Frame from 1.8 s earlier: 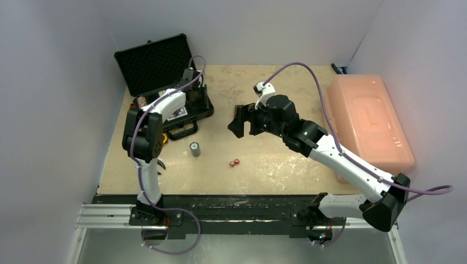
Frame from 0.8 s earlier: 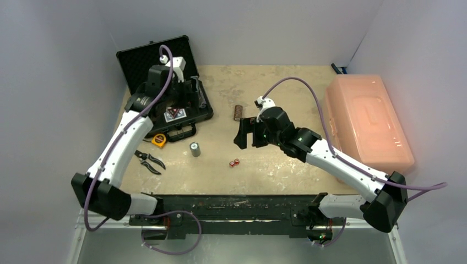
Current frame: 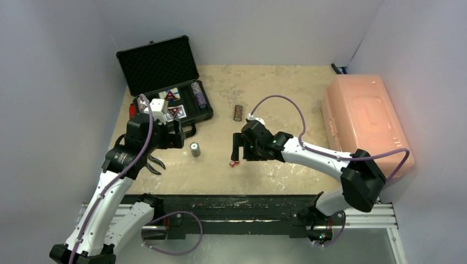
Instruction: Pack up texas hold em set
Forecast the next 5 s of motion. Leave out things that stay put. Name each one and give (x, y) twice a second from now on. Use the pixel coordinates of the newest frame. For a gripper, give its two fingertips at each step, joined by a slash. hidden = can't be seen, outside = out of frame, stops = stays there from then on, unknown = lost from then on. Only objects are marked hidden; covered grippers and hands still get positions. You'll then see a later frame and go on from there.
robot's right gripper: (232, 158)/(251, 158) (232, 163)/(247, 164) (234, 164)/(245, 165) (231, 159)/(239, 160) (236, 160)/(241, 161) (236, 161)/(241, 161) (237, 161)/(240, 161) (238, 156)/(241, 156) (235, 149)/(238, 149) (229, 141)/(232, 141) (213, 132)/(216, 131)

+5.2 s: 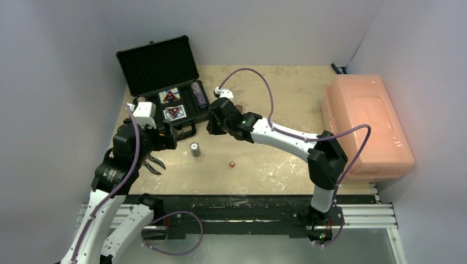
robot's left gripper: (153, 130)/(177, 131) (150, 130)/(175, 131) (150, 130)/(174, 131) (150, 130)/(174, 131) (150, 130)/(174, 131) (150, 130)/(174, 131) (150, 130)/(174, 131) (150, 130)/(174, 131) (150, 130)/(174, 131) (150, 131)/(174, 132) (163, 132)/(185, 135)
robot's right gripper: (208, 128)/(211, 128) (195, 119)/(198, 119) (198, 112)/(201, 112) (203, 106)/(206, 106) (201, 106)/(204, 106) (202, 105)/(205, 104) (202, 106)/(205, 106) (202, 104)/(208, 104) (202, 104)/(211, 104) (216, 87)/(232, 86) (246, 114)/(266, 112)

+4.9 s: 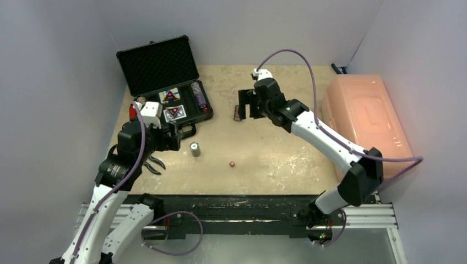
robot's left gripper: (158, 131)/(181, 134) (188, 140)/(208, 146) (211, 149)/(230, 156) (222, 151)/(241, 156) (227, 156)/(240, 159) (229, 160)/(237, 162) (230, 163)/(236, 165) (231, 164)/(235, 165) (232, 164)/(235, 165) (234, 161)/(237, 161) (239, 148)/(243, 149)
robot's right gripper: (239, 110)/(259, 108) (264, 123)/(286, 123) (276, 120)/(298, 125) (285, 125)/(306, 132) (285, 126)/(306, 133) (283, 127)/(303, 134) stops

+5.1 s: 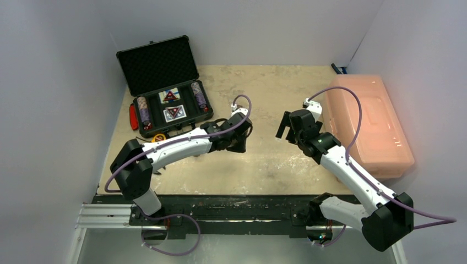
robot's left gripper: (240, 147)/(244, 148) (226, 137)/(229, 137) (214, 127)/(217, 127) (209, 118)/(212, 118) (204, 110)/(207, 110) (201, 109)/(204, 108) stops

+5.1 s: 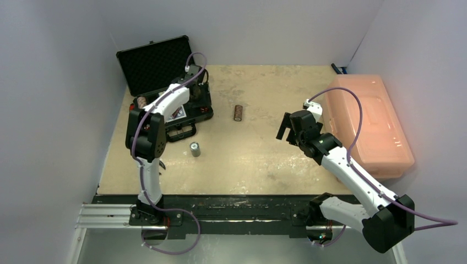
brown poker chip stack: (238, 112) (238, 112) (238, 112) (238, 112) (238, 112) (238, 112) (238, 112) (238, 112) (239, 112) (238, 111) (230, 107)
robot's left gripper: (196, 108)/(208, 106) (187, 106)/(206, 102) (172, 108)/(193, 103) (153, 128)/(177, 124) (152, 142)/(175, 139) stops
robot's right gripper: (281, 132)/(301, 138) (279, 132)/(300, 138) (273, 134)/(293, 139) (269, 134)/(289, 138) (260, 133)/(280, 136) (245, 123)/(265, 126) (234, 113)/(253, 118) (231, 112)/(248, 116) (234, 116)/(246, 118) (236, 113)/(244, 115) (232, 107)/(240, 107)

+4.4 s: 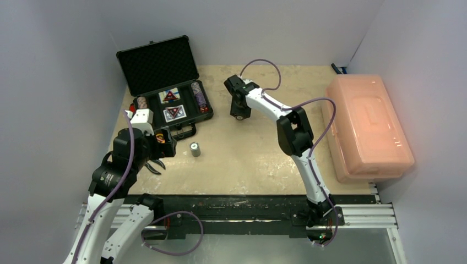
brown poker chip stack: (239, 112) (232, 107) (224, 103) (214, 97) (205, 91) (201, 91) (195, 94) hidden hidden hidden hidden
robot's right gripper: (236, 115)/(244, 116) (233, 106)/(241, 107) (222, 103)/(230, 103) (209, 102)/(217, 102) (202, 94)/(210, 93) (199, 96)/(207, 95) (190, 98)/(197, 96) (185, 102)/(192, 101) (187, 109)/(194, 108) stops

